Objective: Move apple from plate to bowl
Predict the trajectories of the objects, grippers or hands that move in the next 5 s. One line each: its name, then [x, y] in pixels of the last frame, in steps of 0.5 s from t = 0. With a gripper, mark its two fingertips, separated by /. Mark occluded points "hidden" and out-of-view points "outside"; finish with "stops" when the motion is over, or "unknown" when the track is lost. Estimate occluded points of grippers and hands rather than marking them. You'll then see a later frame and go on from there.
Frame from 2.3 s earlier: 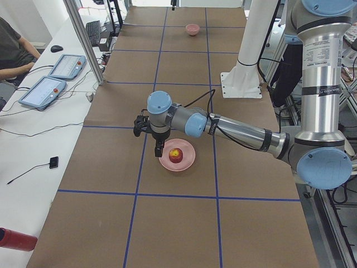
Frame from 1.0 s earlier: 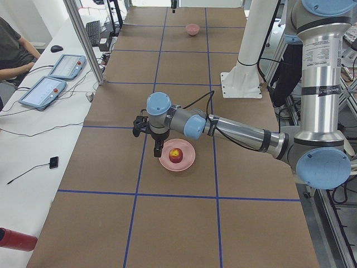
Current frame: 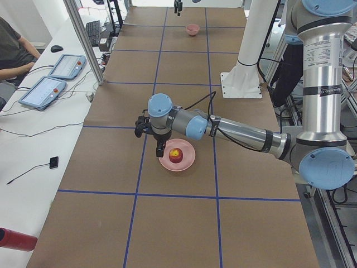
small pink bowl: [192, 30] [192, 30] [192, 30] [192, 30] [192, 30] [190, 30] [184, 30] [177, 32] [168, 47] [158, 63] [158, 70]
robot's left gripper: [161, 154]/[165, 137] [161, 152]/[165, 135] [159, 149]/[162, 132] [158, 147]/[160, 130] [157, 146]/[160, 129] [157, 146]/[160, 129] [157, 147]/[160, 130] [157, 145]/[160, 128] [154, 147]/[158, 131] [155, 149]/[159, 133] [156, 150]/[160, 134]
robot's right gripper: [178, 19]/[175, 16] [180, 20]/[178, 17] [188, 24]/[186, 20] [191, 27]/[189, 23] [193, 31]/[191, 28] [193, 32]/[193, 31] [190, 31]/[190, 31] [177, 33]/[177, 33] [167, 47]/[167, 47] [159, 63]/[159, 62] [157, 71]/[157, 71]

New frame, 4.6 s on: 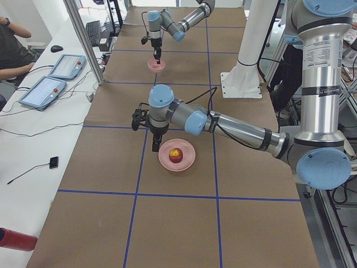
red and yellow apple: [176, 155] [176, 155] [176, 155] [176, 155] [176, 155] [176, 155] [176, 155] [176, 155] [176, 155] [173, 133] [171, 110]
small pink bowl: [156, 66] [158, 71] [160, 76] stops
robot's left gripper: [156, 150]/[159, 133] [156, 150]/[160, 134] [156, 150]/[160, 133] [156, 150]/[160, 133] [158, 152]/[160, 136] [169, 154]/[171, 139] [175, 162]/[176, 147] [176, 163]/[177, 148] [176, 164]/[177, 150] [177, 156]/[178, 144] [172, 125]/[172, 113]
robot's right gripper: [158, 65]/[158, 65] [158, 73]/[158, 73] [162, 76]/[162, 75] [162, 77]/[163, 75] [158, 58]/[161, 56] [161, 42]/[163, 40] [161, 41]/[163, 38] [160, 40]/[163, 37] [161, 30]/[163, 27] [164, 24]/[166, 21] [168, 20]/[169, 17]

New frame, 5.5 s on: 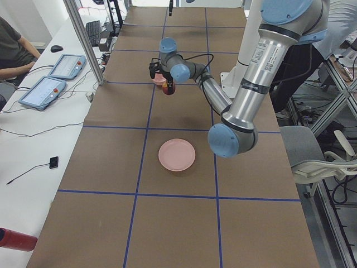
red and yellow apple: [168, 88] [165, 80] [162, 71] [160, 71] [160, 74] [160, 76] [160, 76] [160, 76] [160, 76] hidden hidden
robot's left gripper: [170, 93]/[170, 83] [166, 73]/[165, 65] [164, 72]/[162, 65] [162, 76]/[161, 69] [163, 78]/[162, 71] [164, 78]/[162, 70] [166, 76]/[165, 67] [165, 89]/[166, 79] [142, 110]/[145, 98] [149, 127]/[152, 114] [151, 138]/[155, 124]
robot's right gripper: [170, 18]/[170, 15] [170, 19]/[171, 15] [170, 19]/[171, 15] [170, 19]/[171, 15] [170, 19]/[171, 15] [171, 19]/[171, 15] [170, 19]/[171, 15] [169, 20]/[170, 16] [167, 19]/[168, 16] [165, 19]/[166, 15] [165, 12]/[165, 8]

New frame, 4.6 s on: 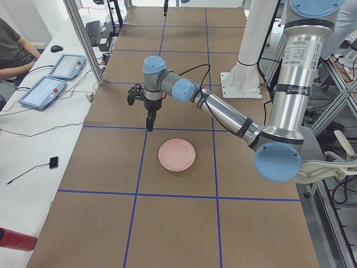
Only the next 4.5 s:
robot's left gripper: [150, 131]/[154, 117] [151, 140]/[155, 126] [152, 139]/[156, 125] [152, 135]/[156, 121] [153, 135]/[158, 121] stops
robot's right gripper: [165, 18]/[166, 14] [165, 11]/[165, 7] [167, 13]/[167, 9] [174, 13]/[173, 9] [175, 14]/[174, 10] stops

